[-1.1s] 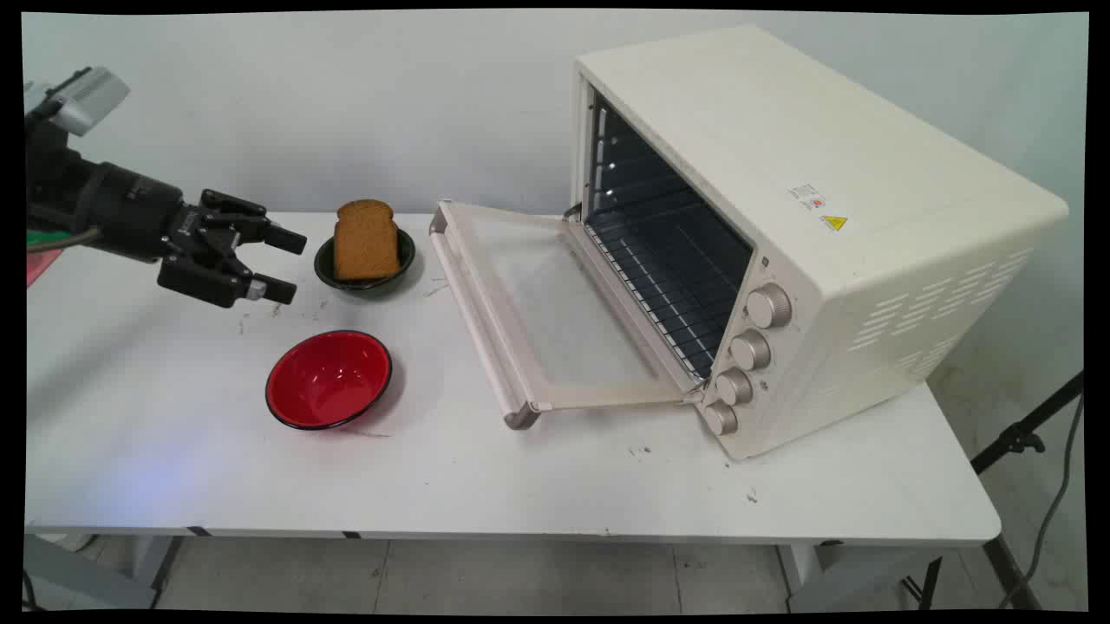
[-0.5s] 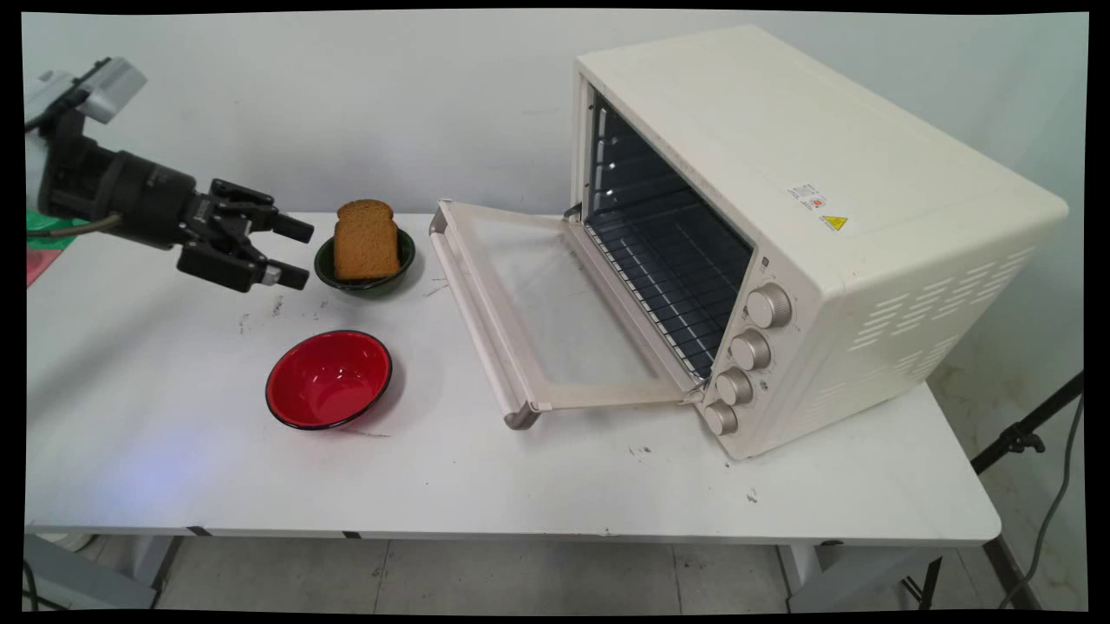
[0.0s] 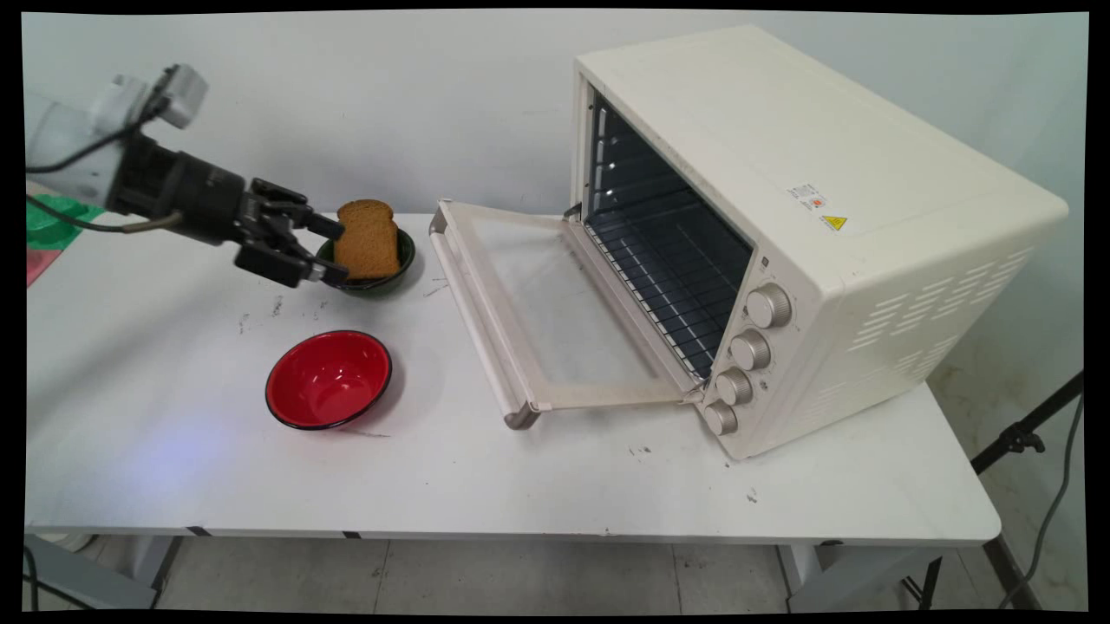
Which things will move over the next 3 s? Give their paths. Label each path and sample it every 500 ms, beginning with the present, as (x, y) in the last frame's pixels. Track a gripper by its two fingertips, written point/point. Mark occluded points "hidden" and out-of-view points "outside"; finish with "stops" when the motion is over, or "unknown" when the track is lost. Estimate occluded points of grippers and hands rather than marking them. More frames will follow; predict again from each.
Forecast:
oven door with glass window: (552, 305) (552, 305) (552, 305) (552, 304) (556, 294) (568, 277) (583, 262)
black robot gripper: (342, 231)/(345, 276) (386, 252)/(396, 290) (425, 289)/(433, 295) (441, 308)/(458, 308) (466, 301)/(485, 293) (491, 274)/(510, 265) (512, 242)/(528, 233)

